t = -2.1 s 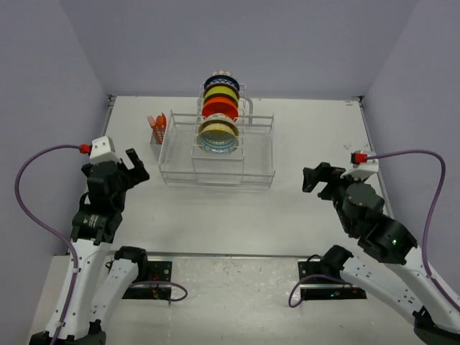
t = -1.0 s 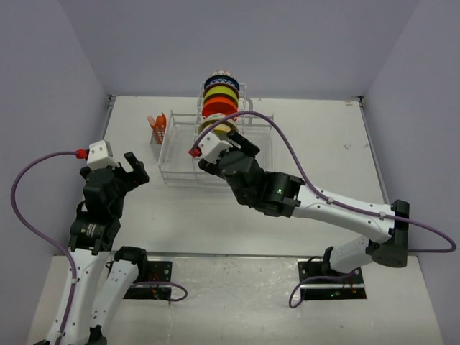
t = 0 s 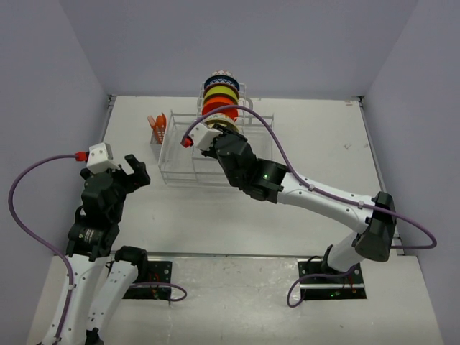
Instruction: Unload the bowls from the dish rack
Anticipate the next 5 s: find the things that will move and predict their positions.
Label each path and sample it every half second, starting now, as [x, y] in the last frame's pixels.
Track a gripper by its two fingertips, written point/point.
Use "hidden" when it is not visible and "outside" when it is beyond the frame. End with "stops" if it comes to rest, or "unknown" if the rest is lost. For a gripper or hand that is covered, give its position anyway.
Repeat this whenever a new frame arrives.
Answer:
yellow and teal patterned bowl: [218, 139] [218, 139] [218, 139] [218, 138] [219, 135] [220, 132] [223, 133] [237, 128] [301, 101] [317, 106] [311, 126]
robot's right gripper: [222, 133]/[228, 126] [226, 130]/[227, 128] [228, 128]/[228, 127] [227, 128]/[227, 127] [229, 124]/[230, 123] [231, 122]/[232, 122] [236, 123]/[237, 123] [239, 125]/[239, 125] [296, 101]/[297, 101] [335, 121]/[336, 122] [322, 135]/[322, 135]

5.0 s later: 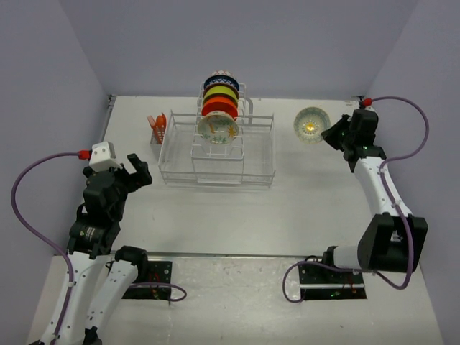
yellow and teal patterned bowl: [312, 125] [302, 142] stops
robot's right gripper: [323, 134]/[324, 134] [312, 150]/[312, 151] [307, 152]/[315, 159] [279, 132]/[297, 135] [234, 117]/[250, 105] [227, 120]/[238, 107] [221, 120]/[228, 111] [222, 118]/[226, 113] [224, 115]/[226, 113] stops

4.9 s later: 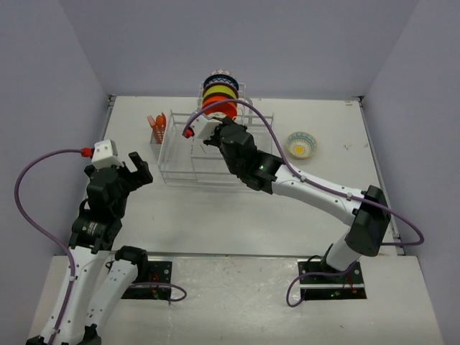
cream bowl with orange flower: [217, 128] [221, 122] [225, 116] [265, 110] [330, 106] [335, 128] [330, 127] [319, 129] [306, 135] [303, 139] [301, 141]
robot's right gripper: [227, 117]/[227, 116] [230, 112]/[230, 111] [235, 108]/[236, 107] [256, 94]/[257, 94] [358, 105]/[358, 105] [343, 145]/[343, 145] [337, 142]/[337, 142] [322, 139]/[323, 139] [316, 143]/[316, 143] [315, 147]/[315, 147] [313, 145]/[316, 148]

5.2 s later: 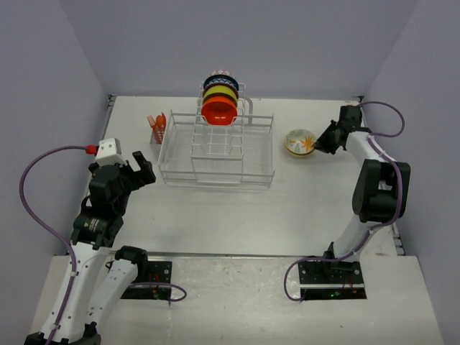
robot's right gripper: [314, 146]/[315, 147] [313, 149]/[315, 150] [286, 120]/[301, 124] [228, 109]/[243, 96] [224, 110]/[233, 98] [227, 105]/[234, 97] [227, 107]/[231, 101] [231, 102]/[231, 101] [231, 101]/[231, 101] [232, 101]/[232, 101] [234, 97]/[235, 97]

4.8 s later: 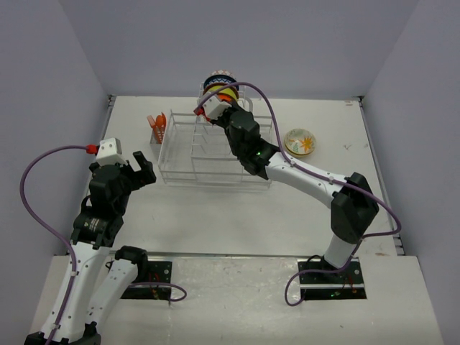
orange bowl: [220, 109] [223, 104] [224, 105] [225, 105] [228, 102] [245, 101] [315, 125] [339, 148] [339, 157] [335, 161] [334, 161]
robot's right gripper: [233, 100]/[233, 99] [238, 96]/[239, 95] [240, 97]/[240, 96] [241, 99]/[241, 98] [245, 94]/[245, 94] [256, 94]/[256, 94] [345, 123]/[346, 123] [349, 163]/[350, 163] [345, 169]/[346, 170] [341, 170]/[344, 174] [341, 145]/[356, 164]

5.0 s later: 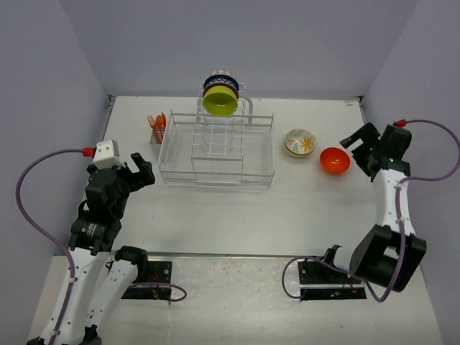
robot's right gripper: [341, 142]/[357, 161] [260, 136]/[289, 128] [228, 105]/[244, 89] [231, 93]/[238, 85] [228, 99]/[236, 89] [227, 96]/[231, 91] [230, 91]/[231, 90] [230, 91]/[231, 90] [231, 91]/[232, 90] [232, 90]/[233, 89] [233, 87]/[234, 86]

